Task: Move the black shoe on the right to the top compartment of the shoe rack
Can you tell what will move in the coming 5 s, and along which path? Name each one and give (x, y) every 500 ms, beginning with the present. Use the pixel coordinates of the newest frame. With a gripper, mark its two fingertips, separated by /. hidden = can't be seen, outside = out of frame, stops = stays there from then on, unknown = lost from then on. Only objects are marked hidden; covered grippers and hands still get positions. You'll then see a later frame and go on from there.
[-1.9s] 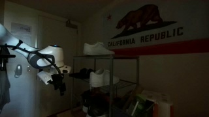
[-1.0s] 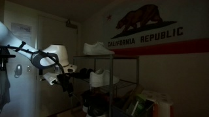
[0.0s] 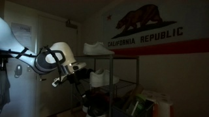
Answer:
black running shoe with orange laces: (98, 109) (98, 109) (98, 109) (98, 109) (98, 109) (98, 109) (98, 109) (97, 109) (95, 110) (90, 109) (79, 104)
gripper: (86, 100)/(83, 96) (87, 100)/(87, 96) (88, 104)/(89, 99) (94, 103)/(95, 98) (96, 105)/(97, 100) (96, 106)/(97, 101) (95, 112)/(96, 107) (96, 113)/(97, 110) (93, 112)/(94, 111) (83, 108)/(84, 108) (73, 102)/(73, 102)

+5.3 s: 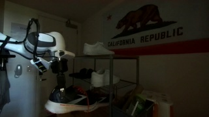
black running shoe with orange laces: (70, 101) (55, 87) (56, 62) (63, 41) (76, 32) (100, 36) (109, 42) (109, 44) (108, 46) stops
gripper: (64, 97)/(64, 97) (48, 81)/(48, 82) (49, 52)/(49, 54) (54, 26)/(54, 28) (65, 17)/(66, 20) (94, 29)/(94, 31) (104, 37)/(104, 38) (103, 40)/(103, 41) (101, 41)/(101, 42) (101, 36)/(101, 41) (99, 32)/(100, 40)

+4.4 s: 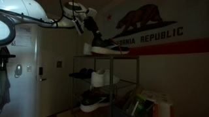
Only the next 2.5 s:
gripper: (101, 37)/(102, 41) (99, 33)/(100, 41) (96, 26)/(98, 35) (92, 21)/(93, 31) (88, 20)/(87, 31) (89, 18)/(84, 29)

